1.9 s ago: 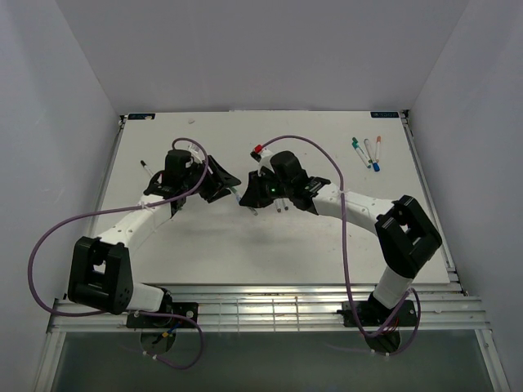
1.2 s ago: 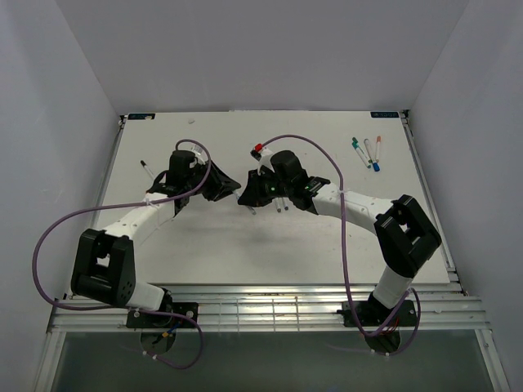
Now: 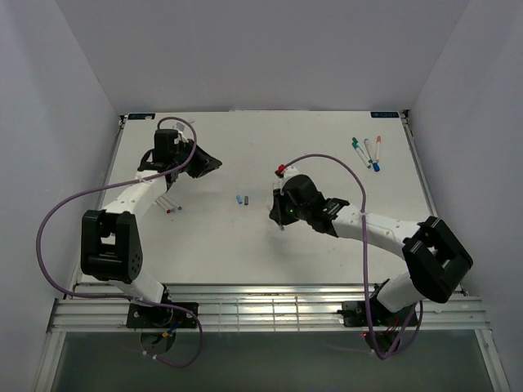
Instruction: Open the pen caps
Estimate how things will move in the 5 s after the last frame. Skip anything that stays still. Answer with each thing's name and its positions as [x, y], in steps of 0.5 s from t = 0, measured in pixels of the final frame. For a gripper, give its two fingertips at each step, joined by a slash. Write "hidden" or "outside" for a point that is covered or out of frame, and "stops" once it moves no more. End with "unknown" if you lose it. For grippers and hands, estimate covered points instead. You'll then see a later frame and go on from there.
white marker body with light green tip: [275, 216] [300, 196] [294, 194] [288, 196] stops
robot's left gripper: [220, 165]/[220, 164] [231, 205]/[232, 204] [229, 208]/[238, 203] [227, 206]/[239, 199] [227, 198]/[243, 188] [234, 198]/[248, 190] [236, 200]/[250, 191] [238, 202]/[252, 193] [239, 208]/[252, 198] stops
robot's right gripper: [272, 215]/[274, 214] [297, 196]/[298, 196] [293, 194]/[295, 193] [290, 195]/[292, 194] [297, 180]/[309, 179] [347, 146]/[359, 147] [358, 158]/[371, 159] [376, 153]/[386, 155] [376, 150]/[385, 152] [378, 151]/[381, 152] [381, 149]/[383, 149]

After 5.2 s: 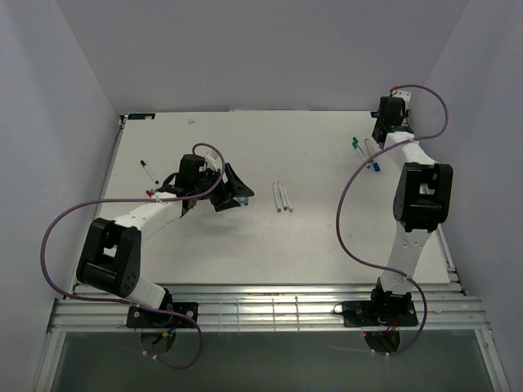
white marker body with orange tip: [382, 142] [322, 177] [273, 206] [263, 206] [260, 209] [258, 209] [258, 203] [257, 203] [255, 207] [261, 218] [247, 216]
orange cap: hidden hidden [261, 190] [253, 191] hidden hidden hidden [248, 186] [244, 191] [249, 204] [232, 200]
robot's left gripper: [240, 203]/[253, 193] [244, 189]/[254, 182] [248, 192]/[260, 185] [250, 194]/[258, 189] [254, 192]/[256, 191] [253, 192]/[256, 191] [254, 185]/[257, 183] [250, 184]/[253, 182] [235, 174]/[237, 172] [217, 165]/[218, 164] [221, 194]/[237, 181]
robot's right gripper: [384, 134]/[386, 134] [313, 168]/[315, 167] [268, 205]/[269, 204] [260, 203]/[261, 203] [257, 206]/[258, 206] [250, 207]/[255, 204] [257, 199]/[259, 198] [250, 202]/[251, 201] [237, 194]/[239, 193] [253, 220]/[255, 219] [239, 215]/[241, 214]

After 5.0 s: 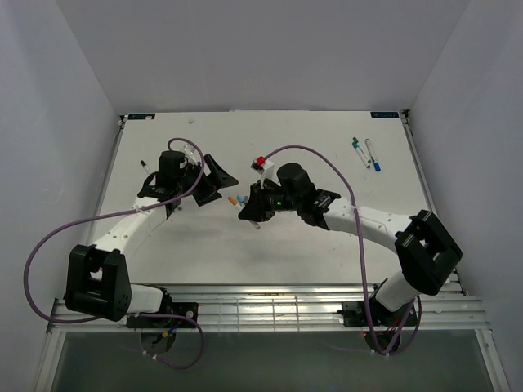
white marker body with orange tip: [247, 216] [245, 211] [244, 210] [246, 208] [253, 203] [269, 201] [292, 199] [303, 199] [300, 198] [297, 197] [295, 198]
robot's left gripper: [221, 194]/[237, 181] [233, 195]/[239, 188] [236, 194]/[238, 193] [235, 193]/[237, 191] [240, 188]/[242, 186] [202, 158]/[203, 156] [220, 186]/[221, 185] [231, 210]/[233, 208] [232, 207]/[239, 204] [230, 206]/[242, 198] [223, 208]/[239, 197]
robot's right gripper: [239, 215]/[241, 214] [237, 210]/[238, 209] [235, 207]/[236, 207] [237, 208]/[239, 208] [244, 203]/[245, 202] [244, 248]/[245, 248] [283, 200]/[285, 200] [302, 202]/[304, 202] [300, 201]/[301, 201] [295, 195]/[298, 194] [296, 192]/[305, 192]

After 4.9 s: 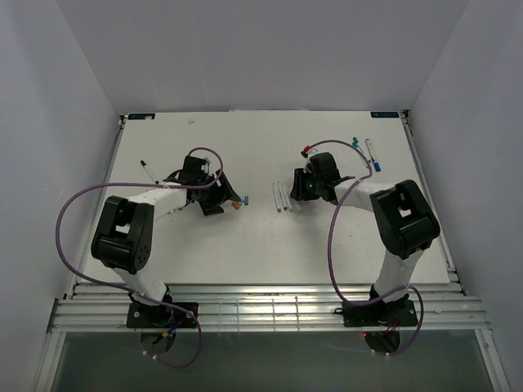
white marker body with teal tip: [362, 157] [362, 157] [362, 157] [362, 157] [362, 157] [362, 157] [362, 157] [359, 156] [355, 156] [337, 165] [306, 183]
teal cap: [355, 145] hidden [355, 145] [355, 145] [355, 145] [355, 145] [355, 145] hidden [351, 143] [332, 152] [299, 169]
robot's left gripper: [224, 210]/[240, 199] [224, 194]/[240, 184] [230, 196]/[244, 185] [231, 197]/[245, 187] [232, 198]/[246, 188] [232, 200]/[246, 189] [232, 201]/[246, 190] [233, 201]/[246, 191] [233, 202]/[246, 191] [234, 196]/[247, 184] [245, 188]/[256, 176]
robot's right gripper: [292, 194]/[300, 194] [338, 149]/[349, 150] [358, 154]/[371, 156] [360, 167]/[373, 169] [360, 168]/[373, 170] [359, 166]/[372, 168] [357, 163]/[368, 165] [352, 157]/[362, 159] [356, 155]/[357, 155] [322, 165]/[323, 165] [272, 203]/[273, 203]

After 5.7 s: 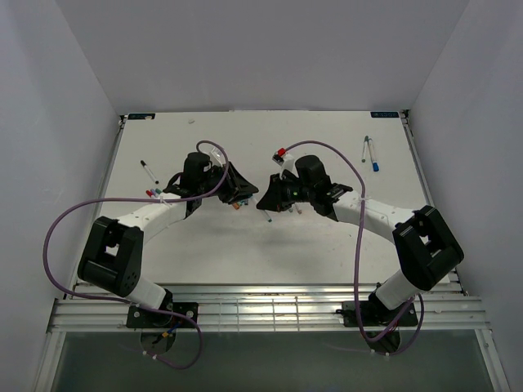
white marker body with teal tip: [261, 208] [260, 211] [259, 215] [280, 205] [303, 196] [307, 196] [304, 197] stops
teal cap: [250, 194] hidden hidden hidden hidden hidden hidden [234, 210] stops
robot's left gripper: [253, 195]/[258, 189] [254, 193]/[256, 191] [252, 188]/[254, 186] [242, 165]/[244, 164] [234, 204]/[235, 202] [233, 206]/[235, 205] [232, 212]/[236, 208] [230, 211]/[241, 203] [229, 209]/[242, 200] stops
robot's right gripper: [258, 205]/[258, 205] [253, 206]/[257, 204] [249, 202]/[250, 201] [275, 209]/[277, 208] [298, 192]/[299, 191] [300, 192]/[302, 191] [298, 194]/[302, 193] [301, 172]/[312, 170] [349, 147]/[362, 148] [356, 157]/[369, 159] [357, 156]/[368, 158]

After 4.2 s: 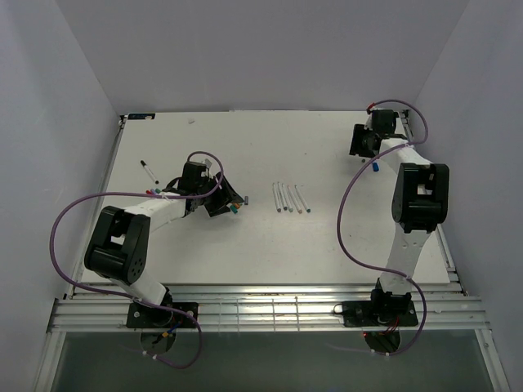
white marker with dark green cap: [364, 149] [364, 149] [364, 149] [349, 148] [311, 169] [274, 196] [259, 207] [256, 209] [255, 210] stops
robot's left gripper: [230, 209]/[243, 200] [232, 209]/[244, 200] [232, 209]/[245, 200] [232, 210]/[245, 201] [235, 195]/[249, 185] [242, 200]/[253, 189] [244, 200]/[255, 189] [246, 198]/[253, 191] [245, 200]/[252, 193] stops
robot's right gripper: [352, 152]/[365, 154] [357, 157]/[370, 159] [357, 153]/[365, 154] [356, 149]/[357, 149] [317, 164]/[318, 164] [276, 206]/[276, 206] [262, 212]/[262, 212] [259, 213]/[260, 213] [258, 214]/[258, 214] [256, 215]/[257, 215] [243, 207]/[247, 205]

